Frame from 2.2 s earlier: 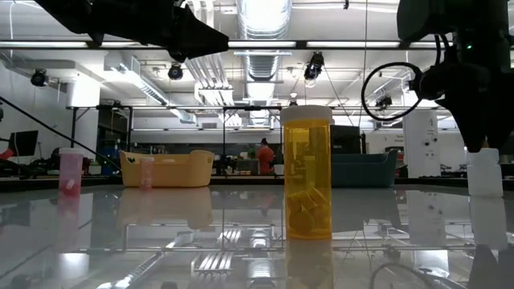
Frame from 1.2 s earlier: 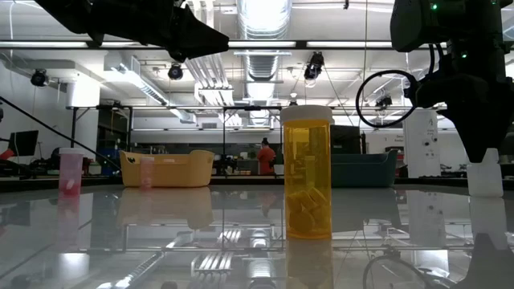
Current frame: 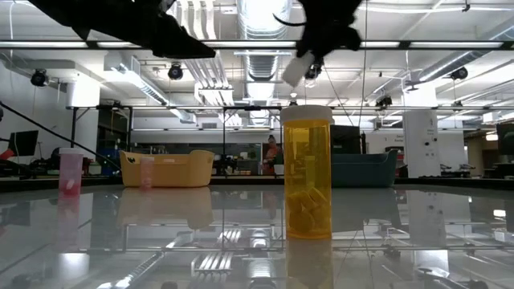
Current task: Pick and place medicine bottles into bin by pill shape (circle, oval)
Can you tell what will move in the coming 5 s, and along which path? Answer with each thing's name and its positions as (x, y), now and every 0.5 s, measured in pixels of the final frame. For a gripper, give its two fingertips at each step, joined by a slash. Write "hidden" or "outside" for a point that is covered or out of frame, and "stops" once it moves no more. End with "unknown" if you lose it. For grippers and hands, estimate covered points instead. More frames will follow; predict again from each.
white plastic medicine bottle: (298, 69) (251, 94) (266, 75) (269, 56) (260, 57) (239, 59) (218, 79) (216, 77) (216, 76) (214, 67) (210, 19)
robot's left gripper: (213, 53)/(210, 51) (191, 80)/(189, 80) (184, 50)/(184, 49) (185, 33)/(186, 33) (190, 40)/(192, 40) (185, 44)/(189, 45) (203, 74)/(208, 77) (214, 76)/(219, 77) (216, 76)/(219, 76) (214, 68)/(216, 68) (213, 25)/(211, 20)
robot's right gripper: (297, 60)/(304, 66) (252, 86)/(256, 90) (267, 68)/(270, 73) (272, 46)/(275, 54) (270, 45)/(274, 53) (241, 51)/(245, 59) (222, 72)/(225, 78) (221, 66)/(224, 72) (221, 66)/(224, 72) (227, 46)/(231, 58) (238, 40)/(239, 50)

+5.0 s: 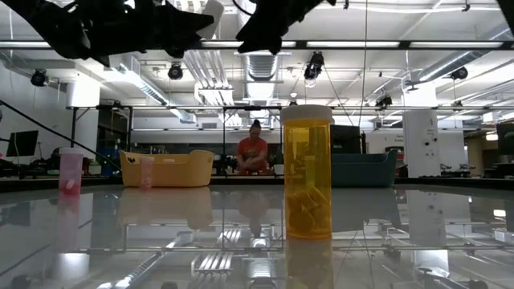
white plastic medicine bottle: (210, 19) (214, 11) (223, 12) (233, 14) (242, 14) (244, 13) (243, 14) (255, 85) (267, 156) (265, 175) (259, 181)
robot's left gripper: (213, 25)/(211, 20) (219, 16)/(216, 7) (229, 13)/(226, 5) (246, 5)/outside (250, 8)/outside (254, 8)/outside (254, 12)/(250, 2) (248, 21)/(243, 8) (242, 24)/(237, 12) (253, 79)/(251, 67) (252, 136)/(252, 134)
robot's right gripper: (238, 40)/(239, 50) (239, 19)/(242, 26) (244, 12)/(246, 26) (244, 15)/(245, 28) (244, 13)/(245, 25) (244, 13)/(245, 23) (244, 16)/(245, 26) (244, 20)/(245, 30) (246, 28)/(247, 35) (282, 88)/(282, 88) (296, 88)/(296, 88)

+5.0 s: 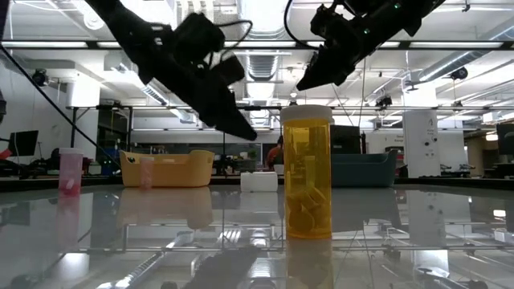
white plastic medicine bottle: (259, 181) (261, 181) (265, 177) (229, 151) (139, 147) hidden hidden hidden hidden hidden hidden
robot's left gripper: (252, 136)/(252, 134) (250, 180)/(249, 185) (253, 177)/(255, 180) (215, 132)/(216, 133) (140, 137)/(142, 139) (150, 139)/(153, 140) (194, 95)/(194, 91) (211, 89)/(210, 84) (171, 125)/(177, 121) (143, 140)/(158, 137) (140, 160)/(155, 161)
robot's right gripper: (296, 88)/(296, 88) (299, 94)/(299, 94) (300, 96)/(300, 96) (302, 98)/(302, 98) (302, 98)/(302, 98) (302, 99)/(302, 99) (301, 112)/(301, 112) (298, 131)/(298, 131) (296, 111)/(297, 113) stops

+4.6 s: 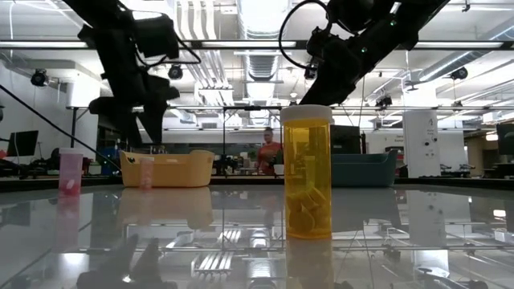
small translucent pink pill bottle: (146, 173) (149, 172) (152, 170) (161, 155) (179, 121) (198, 86) hidden hidden hidden hidden hidden
robot's left gripper: (141, 144)/(157, 143) (142, 161)/(157, 162) (144, 163)/(151, 164) (159, 148)/(164, 148) (176, 115)/(181, 114) (194, 81)/(198, 78) (193, 94)/(197, 93) (193, 144)/(196, 145) (194, 152)/(198, 152) (194, 160)/(198, 161) (193, 163)/(198, 164)
robot's right gripper: (297, 110)/(298, 113) (297, 110)/(299, 114) (298, 111)/(299, 115) (304, 117)/(303, 119) (314, 96)/(310, 99) (334, 71)/(329, 75) (333, 62)/(327, 68) (332, 67)/(327, 73) stops

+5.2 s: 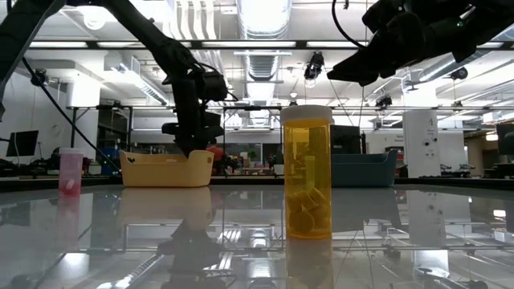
robot's left gripper: (193, 163)/(198, 164) (188, 151)/(197, 152) (214, 92)/(221, 90) (233, 31)/(235, 28) (225, 22)/(227, 17) outside outside outside outside stops
robot's right gripper: (332, 70)/(327, 75) (332, 70)/(327, 76) (340, 64)/(337, 77) outside/(359, 27) outside outside outside outside outside outside outside

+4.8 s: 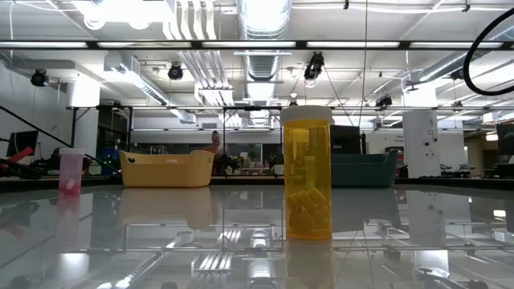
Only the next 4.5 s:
clear bluish bottle with red pills: hidden hidden hidden hidden hidden hidden (349, 129) (337, 150) (334, 155) hidden
robot's right gripper: outside outside outside outside (466, 70)/(473, 75) (356, 88)/(362, 91) (346, 123)/(350, 124) (334, 144)/(338, 143) (331, 149)/(335, 148) (332, 158)/(336, 157)

